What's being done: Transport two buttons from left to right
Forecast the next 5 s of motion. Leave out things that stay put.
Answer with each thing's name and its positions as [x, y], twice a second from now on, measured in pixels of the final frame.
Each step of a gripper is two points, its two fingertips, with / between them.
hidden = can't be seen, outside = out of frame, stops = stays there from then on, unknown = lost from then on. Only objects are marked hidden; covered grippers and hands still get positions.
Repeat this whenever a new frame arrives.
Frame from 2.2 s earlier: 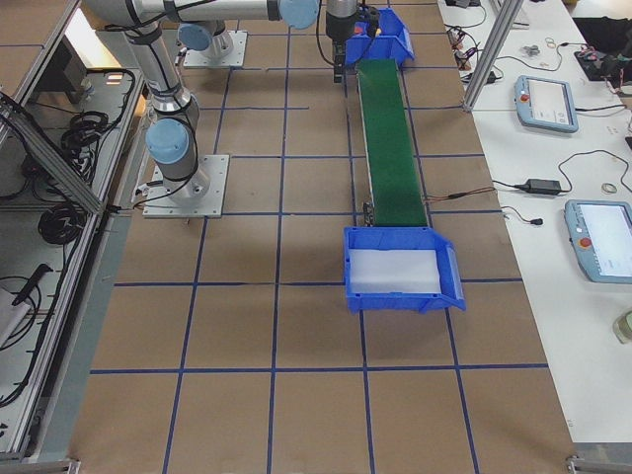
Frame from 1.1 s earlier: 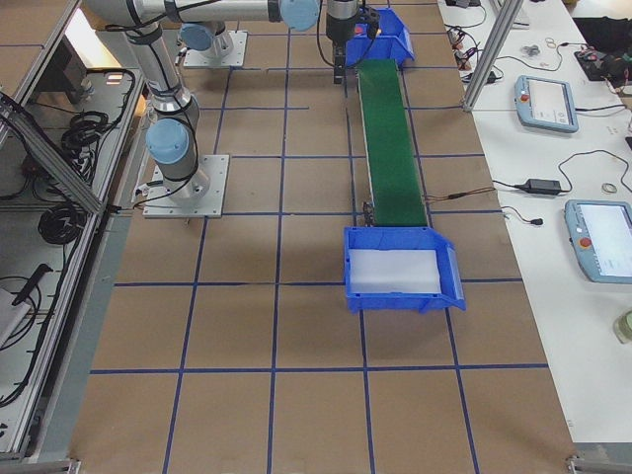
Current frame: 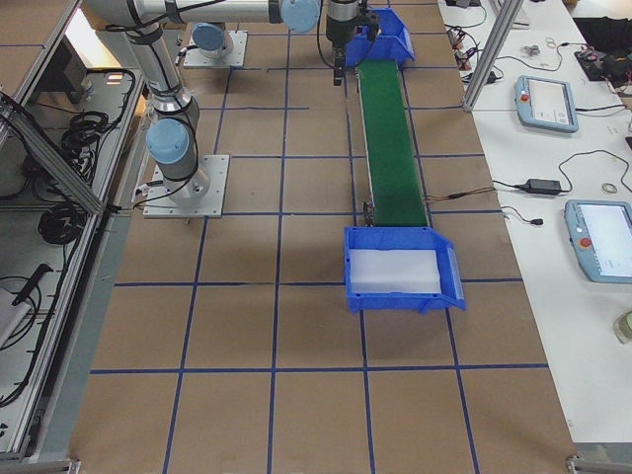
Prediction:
red push button: hidden hidden hidden hidden hidden hidden [381, 50] [375, 61] stops
robot's left gripper: [360, 18]/[359, 30] [357, 24]/[357, 35] [357, 26]/[357, 34] [358, 25]/[358, 30] [368, 6]/[368, 11] [380, 10]/[382, 17] [381, 38]/[383, 45] [375, 46]/[375, 53] [374, 44]/[375, 55] [376, 25]/[378, 37] [369, 8]/[371, 20]

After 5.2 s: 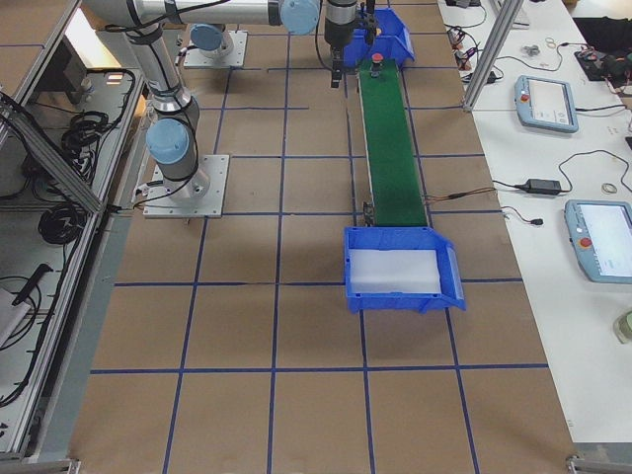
red push button: [376, 65] [377, 68] [377, 70] [377, 73] [377, 76] [378, 78] [378, 81] [379, 84] [379, 86] stops
yellow push button: [376, 32] hidden hidden hidden hidden hidden hidden hidden [379, 42] [375, 48] [375, 52]
robot's left gripper: [369, 10]/[369, 21] [375, 22]/[375, 33] [377, 27]/[378, 37] [376, 28]/[376, 37] [377, 28]/[378, 33] [377, 8]/[378, 13] outside/[374, 4] [378, 12]/[379, 17] [379, 31]/[380, 37] [376, 38]/[377, 44] [375, 42]/[376, 48]

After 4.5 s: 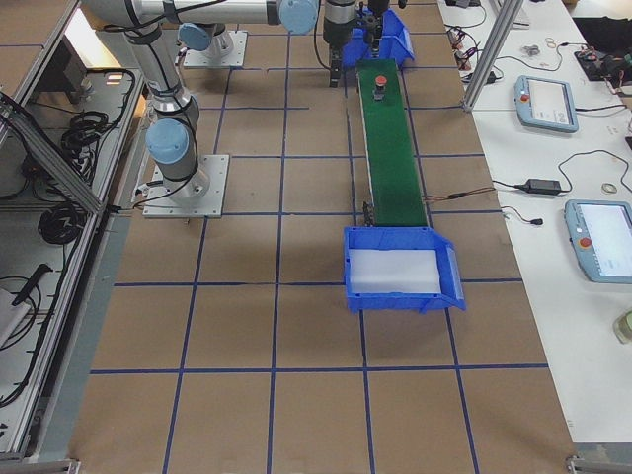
red push button: [379, 88] [380, 91] [380, 94] [381, 96] [381, 99] [381, 101] [382, 104] [382, 106] [383, 109] [383, 112] [384, 114]
yellow push button: [375, 48] [375, 52] [374, 55] [375, 57] [375, 59] [376, 61] [376, 62] [376, 63] [377, 65] stops
robot's left gripper: [376, 38]/[377, 44] [375, 42]/[376, 48] [376, 42]/[377, 48] [377, 43]/[378, 49] [377, 46]/[378, 53] [376, 41]/[377, 51] [365, 10]/[366, 23] outside/[333, 2] outside/[323, 0] stops

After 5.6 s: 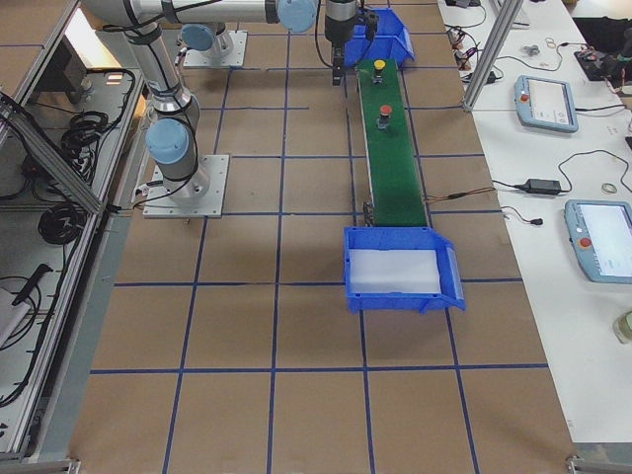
red push button: [384, 118] [385, 121] [385, 123] [386, 126] [386, 129] [386, 131] hidden hidden hidden hidden [388, 147]
robot's right gripper: [336, 65]/[336, 84] [337, 65]/[337, 85] [337, 66]/[337, 86] [337, 67]/[337, 86] [337, 66]/[337, 86] [347, 81]/[348, 102] [378, 126]/[383, 148] [397, 147]/[402, 169] [391, 154]/[397, 176] [392, 152]/[398, 174] [396, 143]/[402, 165]

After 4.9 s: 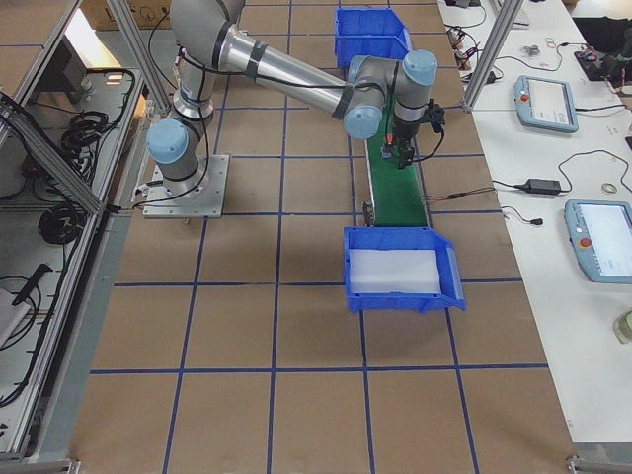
red push button: [388, 146] [388, 149] [389, 152] [389, 155] [390, 158] [390, 160] [393, 182] [396, 209] [388, 229] [380, 249] [373, 265]
robot's right gripper: [396, 145]/[402, 167] [395, 136]/[401, 158] [394, 135]/[400, 156] [394, 138]/[400, 160] [392, 142]/[398, 164] [393, 150]/[396, 160] [402, 155]/[405, 164] [402, 196]/[405, 208] [390, 235]/[392, 248] [383, 252]/[384, 265] [378, 257]/[379, 270]

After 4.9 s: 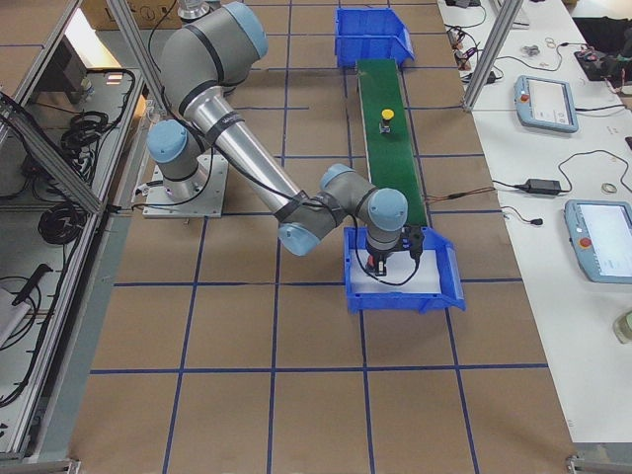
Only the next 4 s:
yellow push button: [386, 121] [387, 124] [387, 126] hidden hidden hidden hidden hidden [391, 145]
robot's right gripper: [379, 257]/[380, 270] [375, 252]/[376, 277] [371, 213]/[373, 242] [385, 152]/[390, 176] [382, 148]/[386, 171] [376, 152]/[380, 174] [376, 152]/[380, 174] [377, 147]/[381, 170] [379, 144]/[383, 166]

